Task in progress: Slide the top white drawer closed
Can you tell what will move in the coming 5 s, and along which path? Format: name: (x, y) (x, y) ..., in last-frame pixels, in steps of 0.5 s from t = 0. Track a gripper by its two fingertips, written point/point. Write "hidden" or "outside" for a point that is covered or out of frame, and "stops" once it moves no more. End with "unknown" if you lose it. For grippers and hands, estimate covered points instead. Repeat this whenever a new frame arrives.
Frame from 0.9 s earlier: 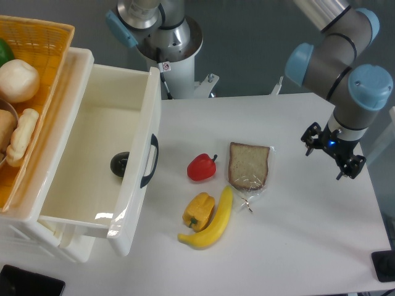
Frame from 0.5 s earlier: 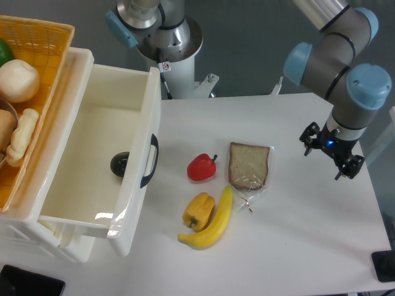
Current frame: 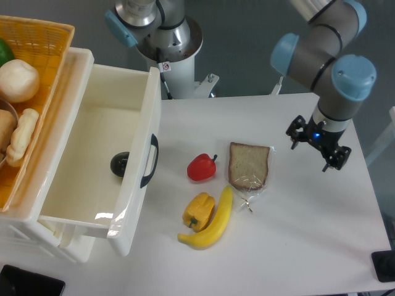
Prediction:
white drawer with black handle: (104, 155) (104, 155) (104, 155) (104, 155) (104, 155) (104, 155) (98, 155) (86, 153) (69, 151) (56, 149) (51, 148)
black ball: (122, 164) (122, 164) (122, 164) (122, 164) (122, 164) (122, 164) (116, 163) (105, 162) (90, 160) hidden hidden
gripper: (324, 166)/(296, 145) (298, 168)/(267, 150) (247, 173)/(234, 168) (200, 172)/(200, 172) (176, 172)/(176, 172) (165, 170)/(165, 170) (154, 169)/(154, 169) (142, 166)/(142, 166) (122, 165)/(122, 165) (104, 163)/(104, 163) (101, 164)/(101, 164)

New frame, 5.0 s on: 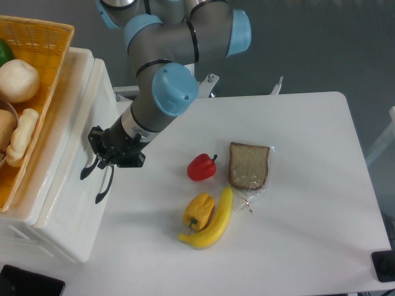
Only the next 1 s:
gripper: (101, 164)/(101, 164) (166, 179)/(130, 164) (267, 184)/(230, 174)

